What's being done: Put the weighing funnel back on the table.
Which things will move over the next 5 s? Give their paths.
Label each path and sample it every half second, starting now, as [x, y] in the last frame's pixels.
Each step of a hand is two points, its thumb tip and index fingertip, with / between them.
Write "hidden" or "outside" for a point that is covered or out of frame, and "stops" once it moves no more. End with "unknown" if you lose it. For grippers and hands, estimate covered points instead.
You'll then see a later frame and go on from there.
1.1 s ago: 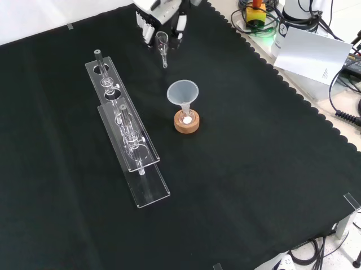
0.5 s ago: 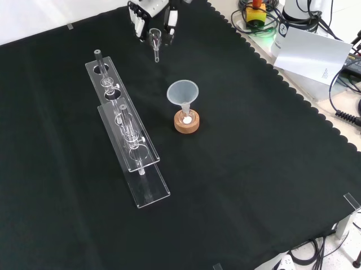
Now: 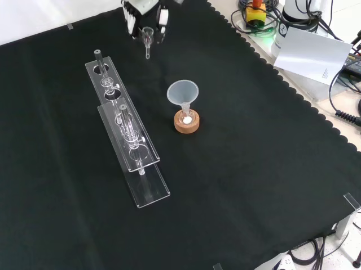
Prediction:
glass weighing funnel: [148, 40] [148, 62] [146, 66] [151, 73] [154, 80] [154, 84] [154, 86] [154, 88] [153, 88] stops
five-fingered robot hand: [157, 41]/[138, 38] [157, 61]/[138, 59] [156, 66]/[136, 64] [160, 72]/[141, 71] [163, 79]/[144, 77] [163, 83]/[144, 81] [162, 86]/[144, 84] [162, 87]/[144, 86] [162, 86]/[144, 87] [160, 86]/[142, 88] [159, 85]/[139, 89]

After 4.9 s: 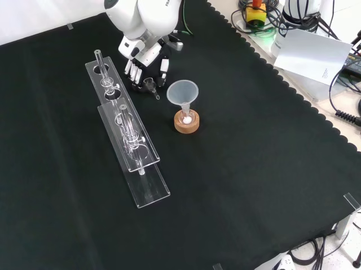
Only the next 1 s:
five-fingered robot hand: [159, 86]/[140, 89] [159, 83]/[134, 90] [160, 78]/[130, 85]

